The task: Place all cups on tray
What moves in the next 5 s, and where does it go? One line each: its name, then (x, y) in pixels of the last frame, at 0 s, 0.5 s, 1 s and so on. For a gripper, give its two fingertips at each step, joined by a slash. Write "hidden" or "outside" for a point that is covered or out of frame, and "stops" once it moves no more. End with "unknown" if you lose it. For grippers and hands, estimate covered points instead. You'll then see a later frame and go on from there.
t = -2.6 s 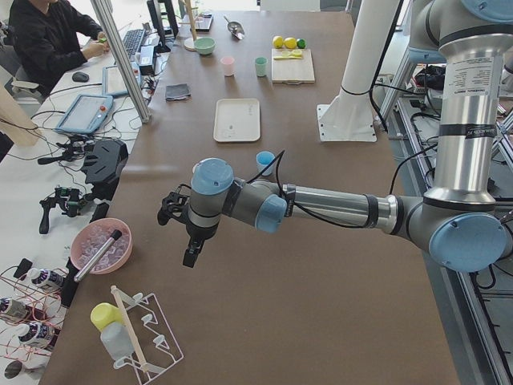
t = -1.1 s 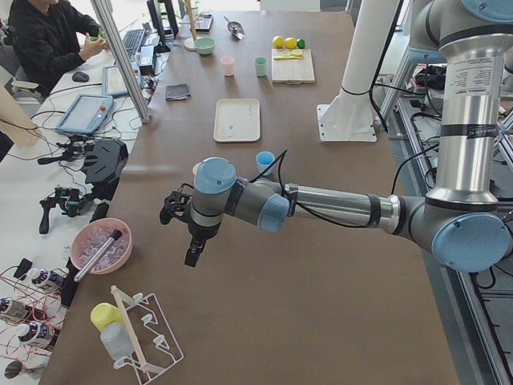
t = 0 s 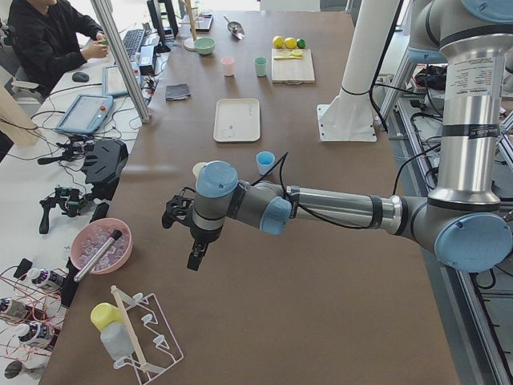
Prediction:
robot's left gripper: (194, 266)/(206, 240) (195, 267)/(206, 240) (195, 266)/(206, 240) (195, 265)/(206, 239) (196, 263)/(207, 237) (192, 247)/(204, 222) (193, 230)/(204, 206) (201, 215)/(208, 191) (206, 203)/(212, 181) stops
robot's right gripper: (259, 3)/outside (259, 3)/outside (259, 3)/outside (257, 3)/outside (255, 3)/outside (253, 3)/outside (250, 11)/(250, 6) (250, 27)/(250, 21) (250, 47)/(251, 41) (254, 61)/(256, 55) (258, 60)/(259, 53)

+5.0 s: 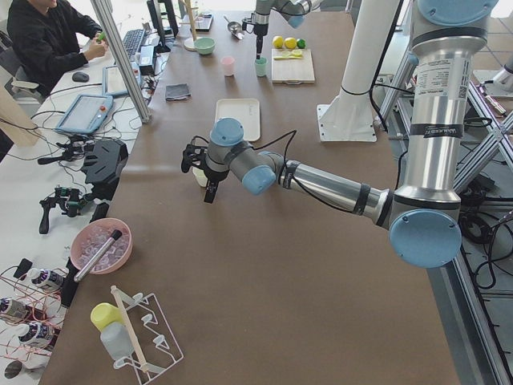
green cup: (261, 67) (261, 67) (260, 67) (257, 67) (253, 68) (245, 71) (237, 74) (230, 77) (229, 85) (235, 94) (237, 97)
robot's left gripper: (208, 200)/(213, 178) (210, 197)/(216, 175) (212, 195)/(217, 173) (212, 195)/(217, 173) (211, 194)/(216, 172) (221, 175)/(225, 155) (240, 167)/(244, 148) (252, 170)/(256, 151) (260, 172)/(264, 155) (262, 173)/(265, 158) (263, 168)/(264, 165)
robot's right gripper: (258, 60)/(258, 53) (259, 62)/(259, 54) (258, 63)/(259, 56) (258, 63)/(258, 62) (253, 59)/(253, 59) (246, 61)/(246, 61) (237, 65)/(237, 65) (229, 72)/(229, 72) (230, 79)/(230, 79) (236, 88)/(236, 88) (239, 92)/(239, 92)

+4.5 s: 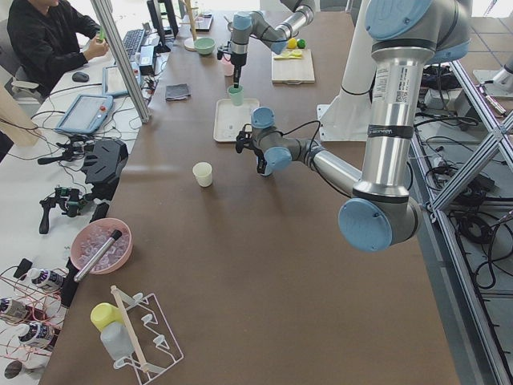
blue cup: (265, 164) (261, 154) (257, 144) (252, 135) (245, 126) (240, 119) (246, 123) stops
robot's left gripper: (262, 173)/(265, 159) (263, 168)/(264, 165) (263, 161)/(263, 161) (251, 134)/(251, 134) (240, 120)/(241, 119) (240, 122)/(240, 122) (246, 124)/(246, 124) (245, 125)/(246, 118) (243, 119)/(245, 105) (241, 118)/(243, 103) (237, 121)/(239, 106)
robot's right gripper: (236, 89)/(236, 88) (239, 92)/(240, 92) (239, 94)/(240, 89) (235, 89)/(237, 80) (224, 72)/(226, 64) (213, 56)/(216, 48) (209, 50)/(213, 41) (212, 52)/(214, 44) (216, 54)/(219, 47) (226, 59)/(228, 51) (230, 65)/(231, 57)

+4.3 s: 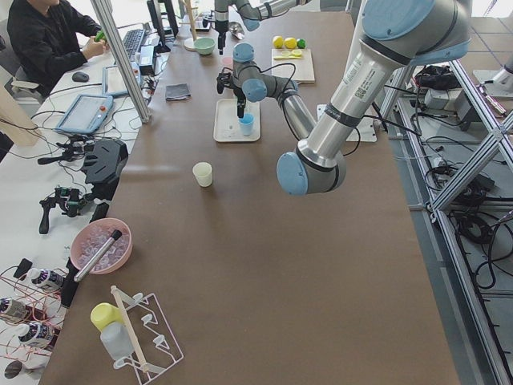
pink cup: (228, 66) hidden hidden hidden (217, 60) (217, 64) (218, 70) (218, 76) (221, 84) (222, 89) (223, 93)
cream cup: (203, 174) (203, 174) (203, 174) (203, 174) (203, 174) (203, 174) (203, 174) (203, 174) (203, 174) (200, 163) (196, 148)
robot's left gripper: (241, 118)/(243, 103) (241, 119)/(243, 104) (229, 123)/(232, 109) (215, 133)/(220, 117) (205, 156)/(214, 141) (194, 178)/(204, 162) (187, 182)/(196, 167) (187, 182)/(195, 166) (193, 183)/(200, 169) (196, 183)/(198, 179) (194, 166)/(194, 165)
robot's right gripper: (222, 56)/(224, 49) (229, 63)/(230, 55) (231, 66)/(231, 61) (228, 63)/(228, 63) (221, 59)/(221, 59) (216, 60)/(216, 60) (216, 65)/(216, 65) (220, 75)/(220, 75) (223, 83)/(223, 83) (223, 85)/(223, 85) (224, 88)/(224, 88)

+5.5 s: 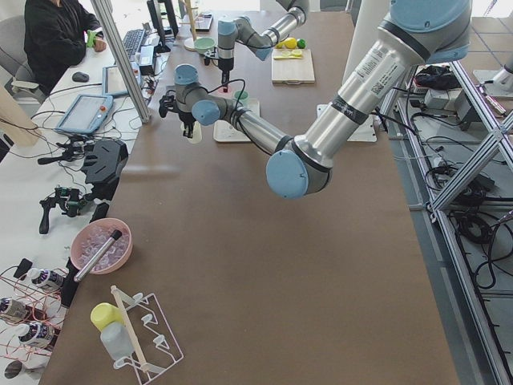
cream cup: (192, 132) (200, 124) (209, 116) (216, 116) (224, 119) (229, 121) (229, 122) (230, 122) hidden hidden hidden
robot's left gripper: (191, 139)/(191, 139) (198, 125)/(198, 124) (206, 121)/(206, 121) (220, 122)/(220, 121) (229, 124)/(229, 124) (229, 126)/(229, 125) (223, 127)/(224, 118) (204, 128)/(207, 114) (193, 140)/(200, 124) (194, 162)/(200, 145) (193, 191)/(201, 171)
robot's right gripper: (226, 93)/(226, 93) (226, 95)/(226, 94) (224, 96)/(225, 92) (212, 79)/(216, 72) (207, 68)/(211, 61) (208, 65)/(212, 58) (210, 63)/(214, 56) (217, 57)/(220, 50) (231, 43)/(233, 36) (229, 35)/(232, 28) (226, 26)/(228, 19)

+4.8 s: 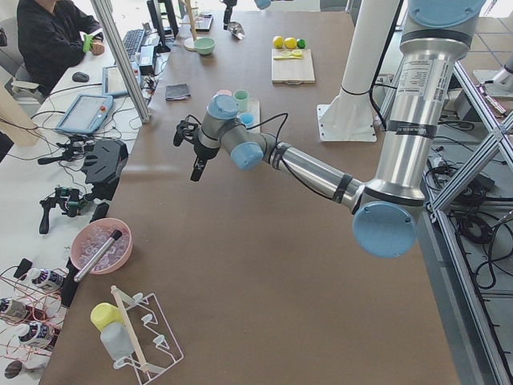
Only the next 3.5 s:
robot's left gripper: (193, 180)/(200, 161) (200, 216)/(209, 195) (210, 247)/(220, 224) (216, 260)/(222, 233) (213, 253)/(218, 225) (214, 254)/(219, 227) stops
robot's right gripper: (226, 31)/(228, 24) (234, 13)/(233, 4) (246, 6)/outside (252, 4)/outside (250, 8)/(249, 2) stops

